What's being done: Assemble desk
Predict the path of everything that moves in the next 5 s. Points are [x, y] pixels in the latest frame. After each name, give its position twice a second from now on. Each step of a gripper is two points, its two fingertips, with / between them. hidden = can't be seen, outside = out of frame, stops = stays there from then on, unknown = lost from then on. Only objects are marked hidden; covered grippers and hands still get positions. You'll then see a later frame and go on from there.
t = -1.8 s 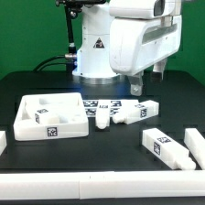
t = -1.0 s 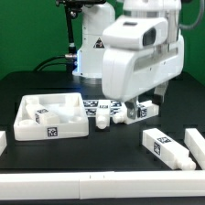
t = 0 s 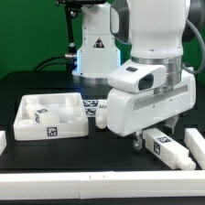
white desk leg: [168, 149] [167, 143] [171, 129] [182, 106] [187, 98] [182, 101] [177, 107] [176, 110] stops
gripper: [142, 147]/[165, 137] [144, 147]/[158, 140] [148, 119]/[160, 116] [160, 106]/[171, 104] [173, 94]/[185, 93] [168, 97]/[180, 96] [168, 105]/[179, 105] [160, 103]/[179, 101] [141, 89]/[169, 87] [133, 94]/[161, 94] [124, 110]/[151, 111]

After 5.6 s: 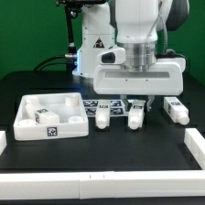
white desk leg: [136, 114] [139, 113] [142, 111] stops
white desk top: [51, 117] [51, 117] [51, 117] [51, 117] [51, 117] [51, 117] [51, 117] [49, 117] [48, 118] [50, 118] [58, 112]
white desk leg: [43, 116] [43, 116] [43, 116] [43, 116] [43, 116] [43, 116] [43, 116] [41, 117] [40, 117] [40, 117] [48, 111]
gripper: [131, 111]/[144, 112] [139, 105]/[150, 104] [136, 107]/[150, 106] [114, 88]/[141, 86] [109, 91]/[136, 88] [89, 93]/[115, 89] [62, 103]/[89, 99] [60, 110]/[86, 106] [70, 108]/[75, 108] [75, 107]/[77, 106] [79, 96]/[81, 95]

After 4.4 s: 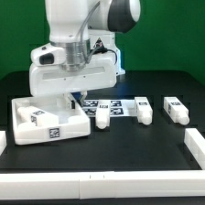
white desk top: [48, 119] [57, 113] [67, 111] [83, 121] [105, 126] [117, 135] [125, 144] [135, 153] [141, 157] stops
white desk leg: [38, 118] [47, 112] [57, 110] [76, 123] [109, 128] [126, 137] [135, 149] [145, 157] [151, 160] stops
gripper: [72, 108]/[74, 108] [78, 96]/[80, 95] [83, 97]/[84, 97] [93, 102]/[95, 101] [108, 106]/[109, 105] [105, 110]/[105, 109] [110, 125]/[110, 123] [116, 133]/[116, 132] [117, 137]/[117, 135] [121, 137]/[119, 120] [132, 138]/[129, 118]

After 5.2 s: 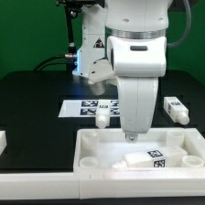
white desk leg: [151, 160] [151, 160] [150, 160] [147, 159] [142, 154] [125, 132] [105, 111] [81, 102] [61, 98] [49, 100] [32, 102]
gripper: [131, 139]/[128, 118] [142, 152]/[133, 135] [160, 162]/[150, 143] [159, 164]/[151, 148] [154, 153]/[150, 145] [139, 121]/[140, 115] [113, 111]/[117, 106] [104, 109]/[114, 105] [60, 97]/[74, 95] [37, 98]/[51, 97] [24, 100]/[37, 100]

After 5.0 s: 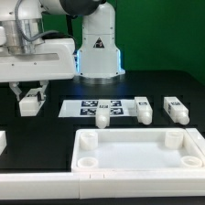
white desk leg: [32, 102] [23, 114] stops
gripper: [24, 100]/[37, 100] [16, 112]/[28, 112] [14, 110]/[36, 110] [33, 98]/[65, 96] [44, 102]/[77, 100] [96, 103]/[127, 99] [94, 106]/[123, 101] [89, 112]/[117, 108] [130, 103]/[158, 99] [145, 101]/[173, 97] [171, 104]/[198, 100]

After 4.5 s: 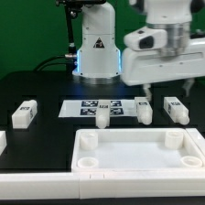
white desk leg: [176, 110] [178, 110] [180, 110] [181, 110] [181, 108] [180, 107] [181, 105] [185, 106] [183, 108] [183, 109] [180, 109]
gripper: [145, 101]/[173, 97] [171, 104]/[198, 100] [174, 115]/[200, 111] [179, 114]/[196, 112] [192, 107]/[201, 104] [192, 108]/[197, 104] [188, 109]/[187, 105] [198, 107]/[189, 104] [196, 107]/[184, 106] [192, 108]/[178, 108] [187, 107]/[175, 106]

